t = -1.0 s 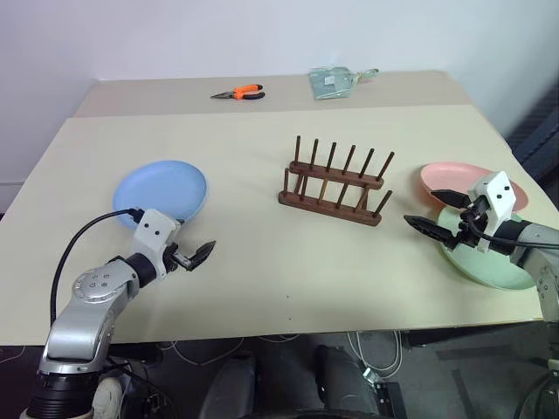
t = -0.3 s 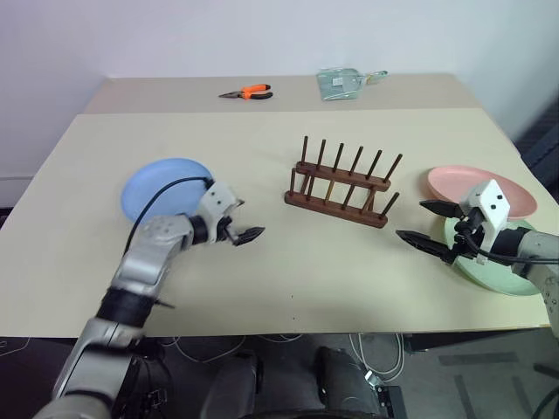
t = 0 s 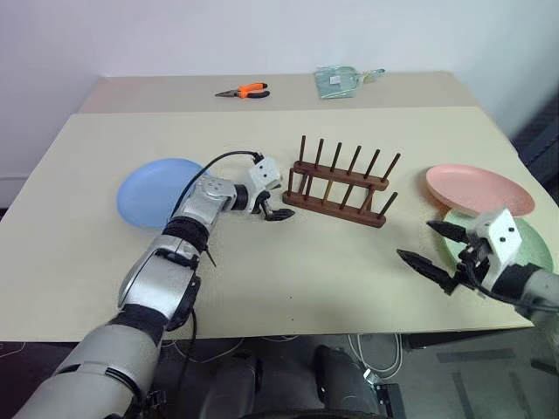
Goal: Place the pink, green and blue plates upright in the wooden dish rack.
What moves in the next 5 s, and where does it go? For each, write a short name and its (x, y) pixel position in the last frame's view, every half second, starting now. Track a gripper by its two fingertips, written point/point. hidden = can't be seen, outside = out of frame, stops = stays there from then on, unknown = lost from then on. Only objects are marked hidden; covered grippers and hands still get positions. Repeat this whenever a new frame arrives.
wooden dish rack: (335, 186) (332, 171) (338, 219) (342, 222) (346, 220) (339, 186) stops
pink plate: (480, 191) (480, 191) (480, 191) (480, 191) (480, 191) (480, 191) (480, 191) (486, 191) (457, 88) (429, 88) (411, 126)
left gripper: (295, 212)/(281, 186) (302, 210)/(295, 201) (294, 255)/(290, 242) (301, 263)/(296, 246) (312, 263)/(306, 251) (295, 224)/(286, 221) (310, 246)/(303, 235) (321, 249)/(314, 237) (310, 245)/(303, 234) stops
right gripper: (397, 250)/(426, 223) (400, 254)/(435, 229) (384, 264)/(410, 232) (389, 273)/(408, 250) (382, 257)/(389, 253) (376, 212)/(382, 209) (450, 215)/(478, 179) (473, 216)/(478, 208) (452, 119)/(460, 115) (445, 99)/(459, 97) (455, 111)/(478, 109)

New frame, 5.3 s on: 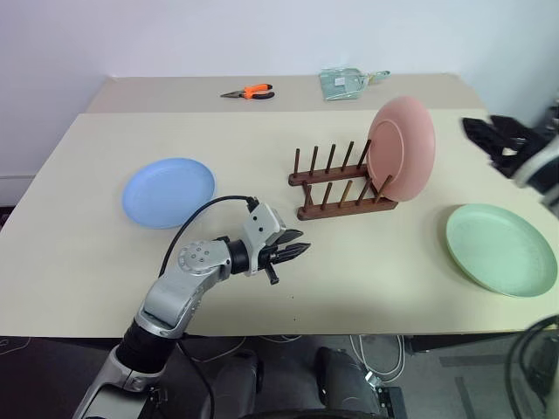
green plate: (501, 250) (498, 248) (526, 152) (540, 64) (455, 102) (370, 140) (357, 152) (359, 153) (356, 152) stops
blue plate: (165, 194) (165, 194) (165, 194) (165, 194) (165, 194) (165, 194) (165, 194) (172, 193) (226, 143) (255, 112) (274, 98)
left gripper: (311, 244)/(304, 233) (315, 248)/(308, 236) (317, 248)/(310, 235) (315, 245)/(307, 231) (312, 245)/(300, 227) (309, 246)/(293, 223) (218, 218)/(204, 208) (142, 207)/(141, 215) (182, 144)/(180, 150) (196, 85)/(187, 93) (206, 151)/(185, 148)
right gripper: (461, 119)/(489, 116) (445, 225)/(470, 215) (480, 170)/(494, 162) (534, 32)/(542, 29) (456, 59)/(463, 57) (377, 86)/(385, 84) (343, 133)/(359, 101) (299, 199)/(314, 145) (274, 203)/(283, 153) (264, 181)/(263, 157) (280, 139)/(286, 134)

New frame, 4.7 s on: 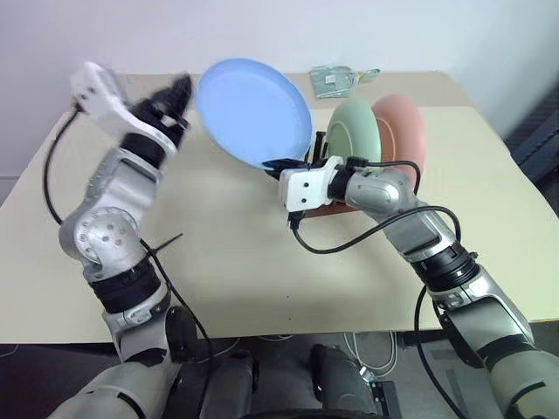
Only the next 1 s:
blue plate: (253, 113) (287, 87) (309, 125)
left gripper: (189, 74)/(176, 84) (218, 202)/(191, 190) (265, 237)/(243, 218)
right gripper: (265, 170)/(262, 163) (290, 119)/(301, 114) (307, 129)/(318, 127)

